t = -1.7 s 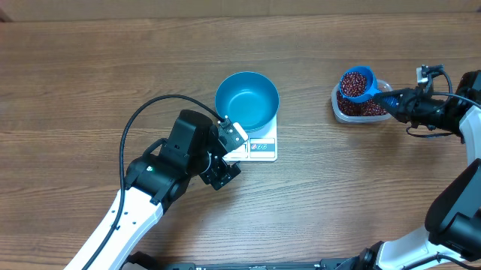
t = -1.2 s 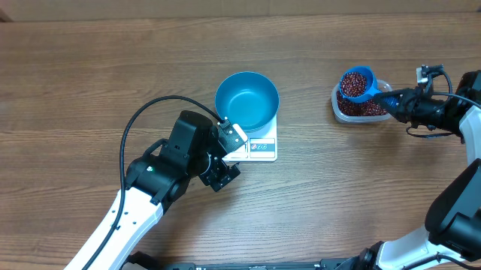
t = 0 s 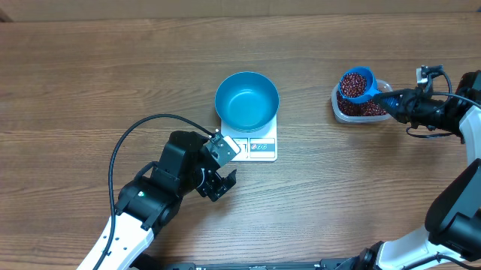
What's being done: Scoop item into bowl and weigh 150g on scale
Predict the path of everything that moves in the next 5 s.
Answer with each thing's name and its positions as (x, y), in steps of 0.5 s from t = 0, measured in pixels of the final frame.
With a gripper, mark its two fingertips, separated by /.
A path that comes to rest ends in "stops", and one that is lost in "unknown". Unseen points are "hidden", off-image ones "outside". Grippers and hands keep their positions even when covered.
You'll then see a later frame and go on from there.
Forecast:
blue scoop: (361, 86) (360, 84) (359, 77) (329, 61) (286, 64) (268, 73) (264, 75) stops
robot's right gripper: (375, 99)/(375, 99) (375, 99)/(375, 99) (373, 96)/(373, 96) (352, 67)/(352, 67) (297, 77)/(297, 77) (286, 83)/(286, 83) (270, 91)/(270, 91) (274, 89)/(274, 88) stops

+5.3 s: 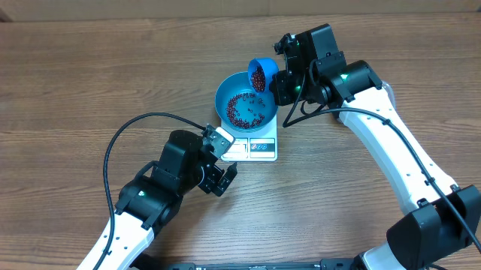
blue scoop: (263, 75) (265, 76) (267, 78) (269, 79) hidden hidden hidden hidden (371, 51) hidden (376, 82)
robot's right gripper: (274, 87)/(274, 87) (270, 92)/(270, 92) (271, 92)/(271, 92) (278, 88)/(278, 88) (269, 93)/(269, 93) (267, 95)/(267, 95) (264, 92)/(264, 92) (303, 74)/(303, 74) (369, 77)/(369, 77) (361, 95)/(361, 95) (362, 98)/(362, 98)

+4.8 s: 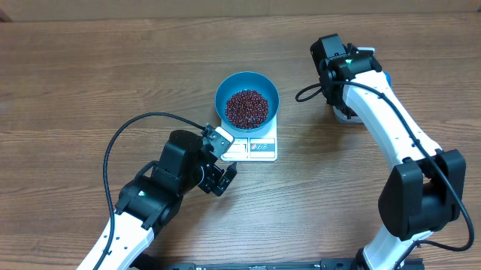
blue scoop: (376, 82) hidden hidden hidden hidden hidden hidden hidden (361, 103) (360, 102) (359, 100)
robot's right gripper: (363, 97)/(363, 97) (360, 103)/(360, 103) (364, 106)/(364, 106) (362, 106)/(362, 106) (360, 108)/(360, 108) (353, 110)/(353, 110) (346, 111)/(346, 111) (344, 109)/(344, 109) (347, 107)/(347, 107) (351, 105)/(351, 105) (359, 106)/(359, 106)

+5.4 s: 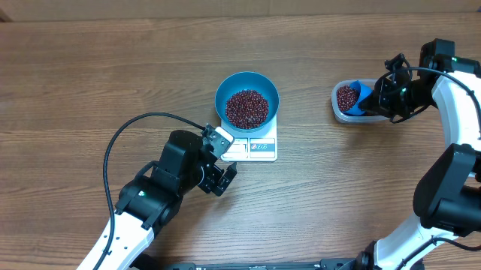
blue scoop: (358, 98) (359, 99) (360, 100) (363, 98) (367, 93) (372, 87) (353, 81) (319, 74) (286, 67) (264, 78) (258, 92)
robot's right gripper: (361, 107)/(361, 107) (361, 107)/(361, 107) (368, 110)/(368, 110) (370, 112)/(370, 112) (387, 111)/(387, 111) (386, 104)/(386, 104) (375, 96)/(375, 96) (336, 92)/(336, 92) (303, 84)/(303, 84) (279, 91)/(279, 91) (269, 102)/(269, 102)

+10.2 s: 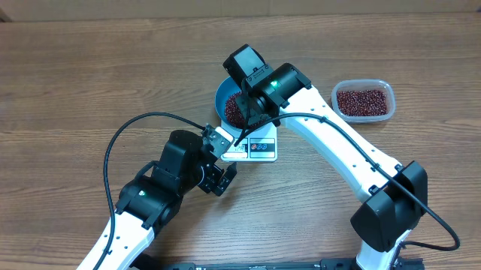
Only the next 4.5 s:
blue scoop: hidden (255, 62) hidden hidden (371, 86) (371, 93) (374, 99) (370, 102) (366, 102) (362, 101)
robot's right gripper: (260, 104)/(260, 104) (269, 76)/(269, 76) (367, 55)/(367, 55) (369, 74)/(369, 74) (367, 88)/(367, 88) (366, 94)/(366, 94) (368, 99)/(368, 99) (359, 102)/(359, 102) (353, 102)/(353, 102) (351, 99)/(351, 99)

